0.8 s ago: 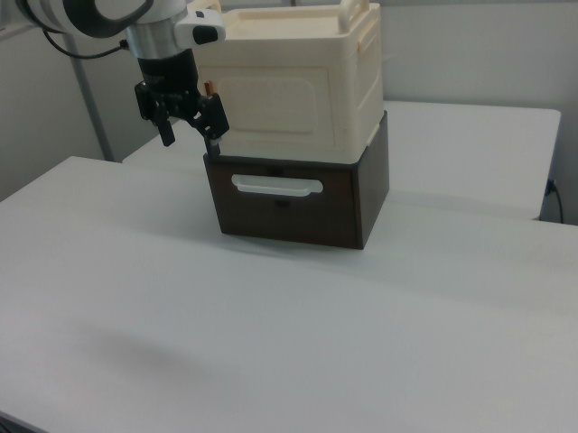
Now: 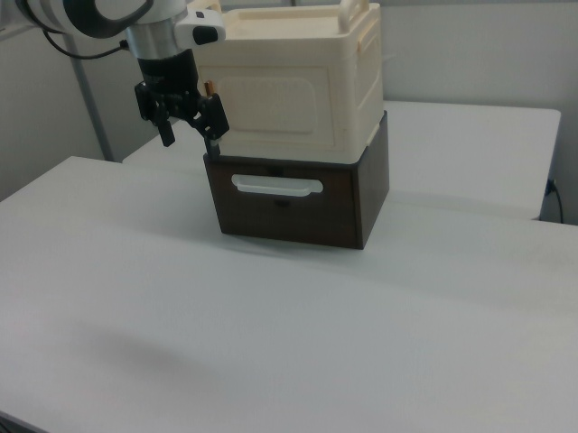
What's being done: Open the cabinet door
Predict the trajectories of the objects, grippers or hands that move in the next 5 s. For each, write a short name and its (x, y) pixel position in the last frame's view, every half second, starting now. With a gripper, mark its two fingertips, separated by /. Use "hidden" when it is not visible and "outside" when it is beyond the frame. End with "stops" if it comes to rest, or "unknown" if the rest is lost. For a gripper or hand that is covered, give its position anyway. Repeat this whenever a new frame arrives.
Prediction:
gripper: (214, 156)/(173, 145) (214, 156)/(173, 145) (220, 154)/(173, 149) (226, 126)/(184, 126) (217, 109)/(197, 108) (220, 103)/(201, 102) (218, 96)/(200, 94) (221, 89)/(203, 87) (214, 88)/(206, 87) (213, 88)/(207, 88) (202, 101)/(196, 100)

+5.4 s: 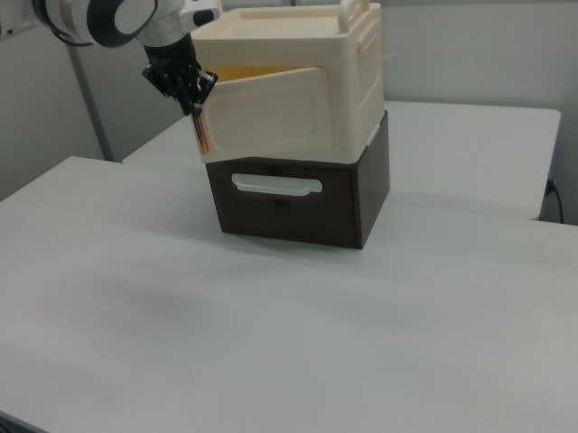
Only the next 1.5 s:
cream cabinet door with copper handle: (263, 115) (271, 124) (280, 133) (288, 136)
gripper: (198, 115)/(192, 113) (244, 161)/(205, 150) (281, 166)/(228, 156) (242, 146)/(190, 134)

